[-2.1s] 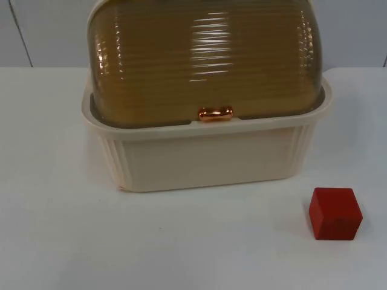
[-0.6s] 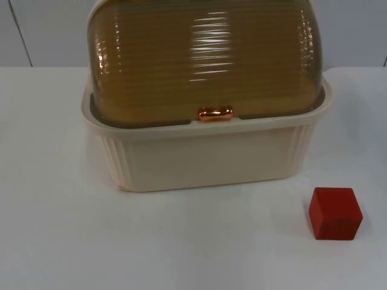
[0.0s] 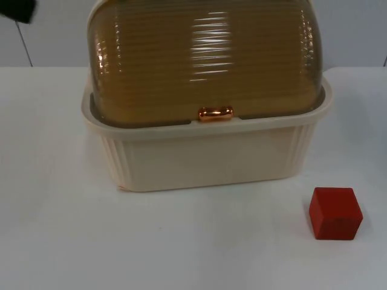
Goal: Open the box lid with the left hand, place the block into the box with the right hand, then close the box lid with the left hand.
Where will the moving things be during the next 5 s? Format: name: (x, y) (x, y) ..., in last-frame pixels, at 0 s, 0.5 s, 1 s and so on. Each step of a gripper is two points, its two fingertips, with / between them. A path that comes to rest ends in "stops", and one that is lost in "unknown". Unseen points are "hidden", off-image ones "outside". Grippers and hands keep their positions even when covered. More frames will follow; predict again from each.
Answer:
translucent amber box lid: (206, 60) (206, 60) (206, 60) (206, 60) (206, 60) (206, 60) (206, 60) (206, 60) (206, 60) (206, 58) (206, 50)
left gripper: (25, 19)/(31, 2) (143, 58)/(144, 22) (187, 116)/(181, 40) (215, 153)/(203, 55) (216, 157)/(204, 64) (218, 158)/(205, 73) (217, 150)/(208, 80) (217, 142)/(211, 88) (216, 132)/(214, 96) (217, 115)/(216, 98) (216, 99)/(215, 82)

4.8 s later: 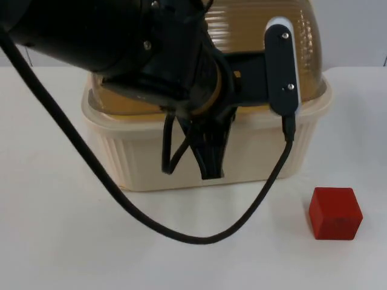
translucent amber box lid: (206, 53) (206, 46) (200, 28) (199, 19) (201, 17) (201, 19) stops
left gripper: (219, 105)/(218, 88) (212, 89)/(210, 72) (206, 54)/(205, 35) (193, 37)/(193, 12) (180, 33)/(180, 0) outside outside outside outside outside outside

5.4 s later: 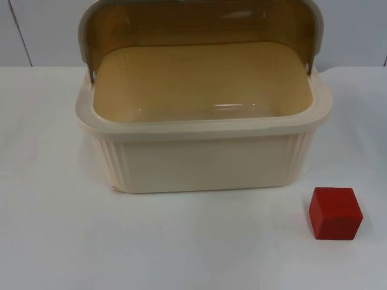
red cube block: (336, 213) (336, 213) (336, 213) (336, 213) (337, 214) (346, 218) (356, 221) hidden hidden hidden hidden
right gripper: outside outside outside outside (316, 189)/(384, 213) (323, 202)/(383, 220) (330, 215)/(381, 227) outside outside outside outside

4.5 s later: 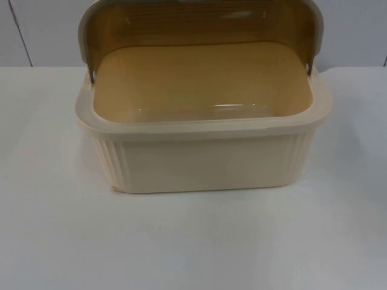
red cube block: hidden hidden (313, 8) (284, 47) (258, 79) (247, 81) (249, 100) hidden hidden hidden hidden
right gripper: outside outside (291, 6)/(339, 5) (262, 54)/(298, 37) (235, 94)/(263, 64) (224, 97)/(249, 68) (222, 90)/(258, 66) (219, 83)/(266, 64) (220, 78)/(274, 54) (279, 66)/(327, 37) outside

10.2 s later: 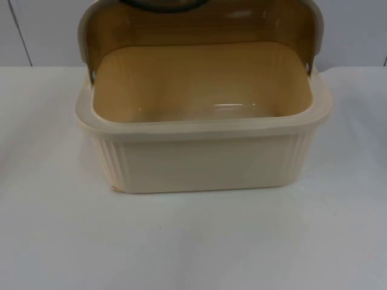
translucent amber box lid: (201, 22) (201, 18) (202, 24) (203, 49) (203, 58) (203, 62) stops
left gripper: outside outside (202, 34)/(213, 21) (208, 95)/(217, 74) (218, 99)/(226, 72) (231, 65)/(242, 30) outside outside outside outside outside

